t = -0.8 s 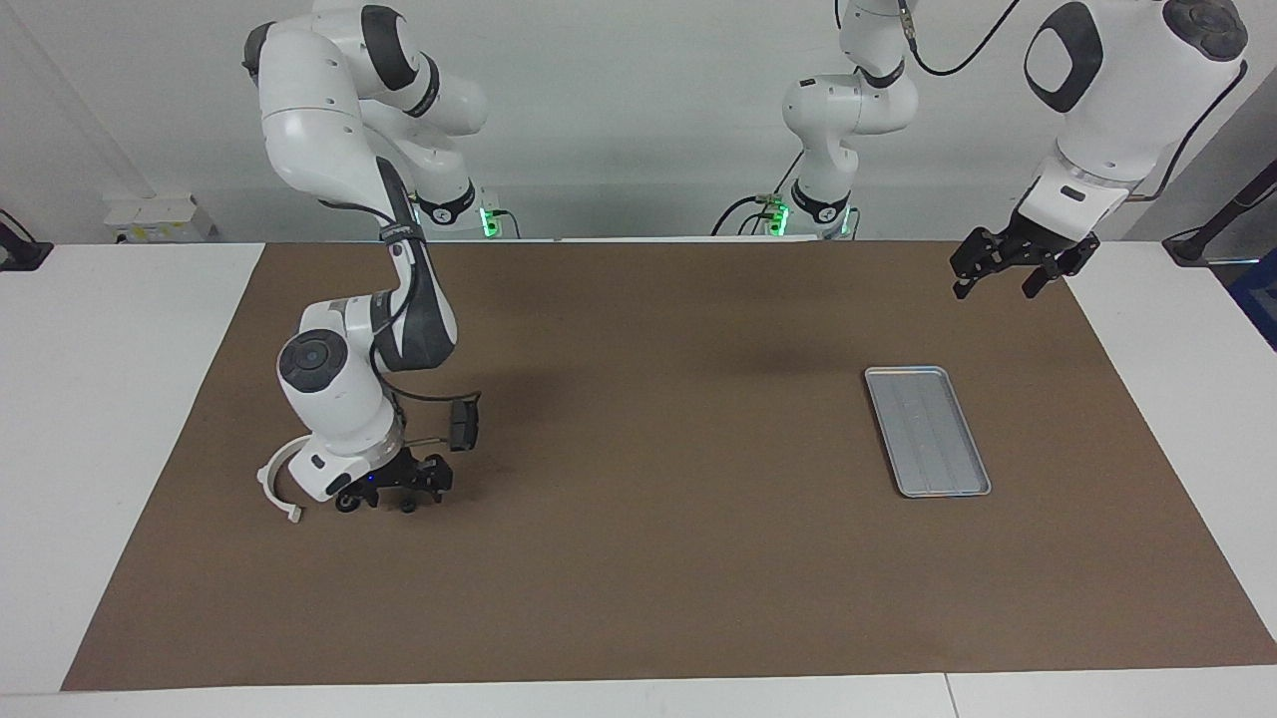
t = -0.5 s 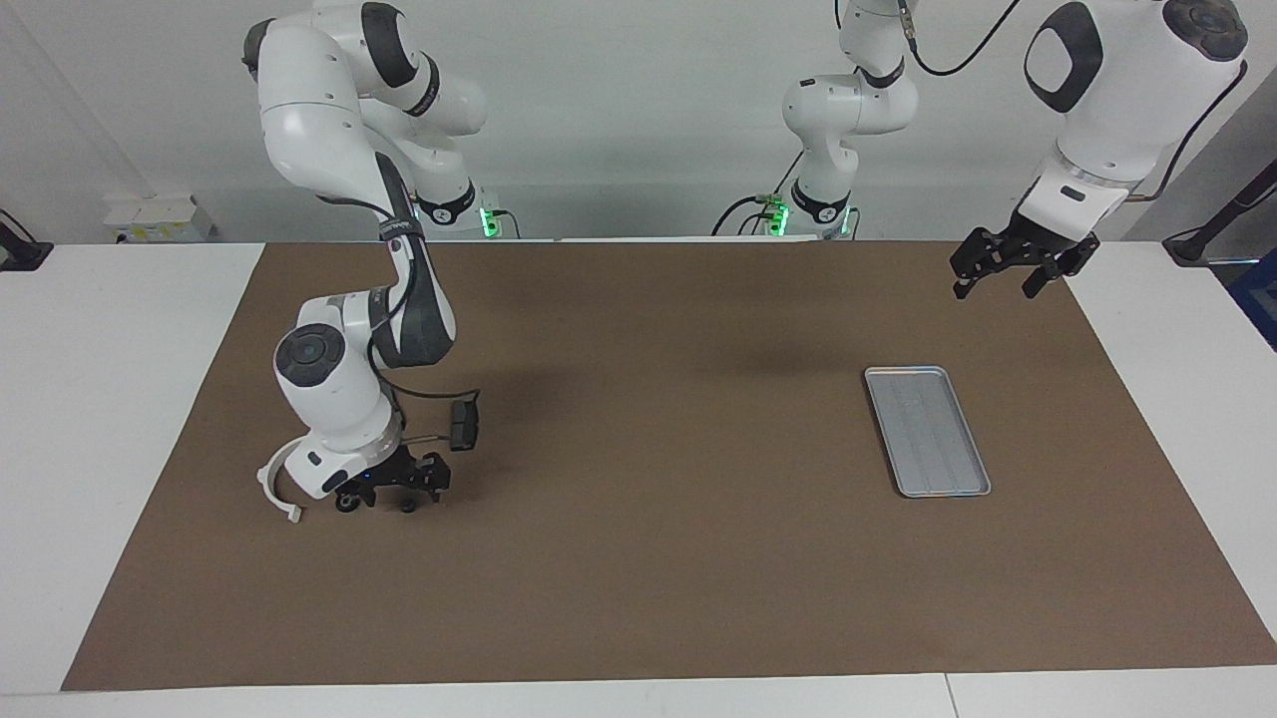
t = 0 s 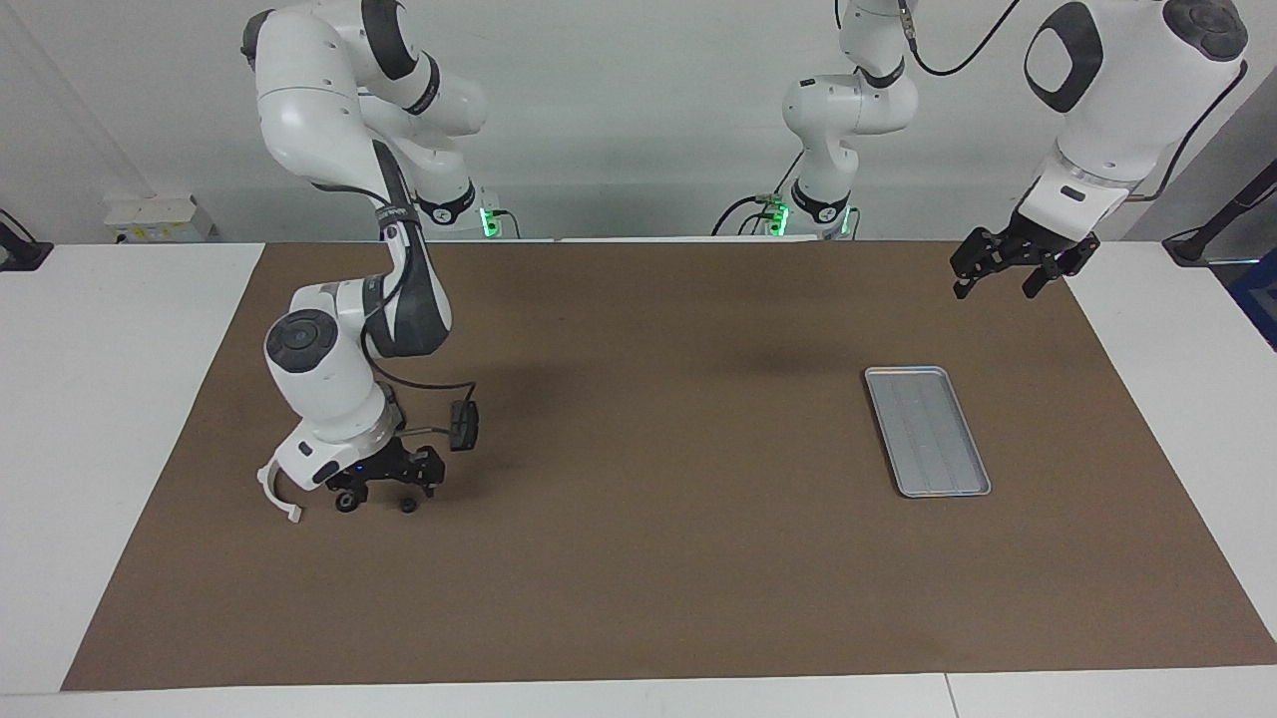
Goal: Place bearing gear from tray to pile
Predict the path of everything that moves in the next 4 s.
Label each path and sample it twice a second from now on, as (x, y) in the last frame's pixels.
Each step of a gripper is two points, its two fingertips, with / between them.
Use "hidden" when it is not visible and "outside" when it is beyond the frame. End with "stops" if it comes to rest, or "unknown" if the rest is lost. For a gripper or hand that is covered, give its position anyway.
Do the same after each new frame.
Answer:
robot's right gripper: (367, 497)/(427, 493) (338, 451)/(404, 450) (337, 354)/(410, 353) (332, 273)/(409, 271) (288, 286)/(363, 279) (301, 275)/(372, 271) stops

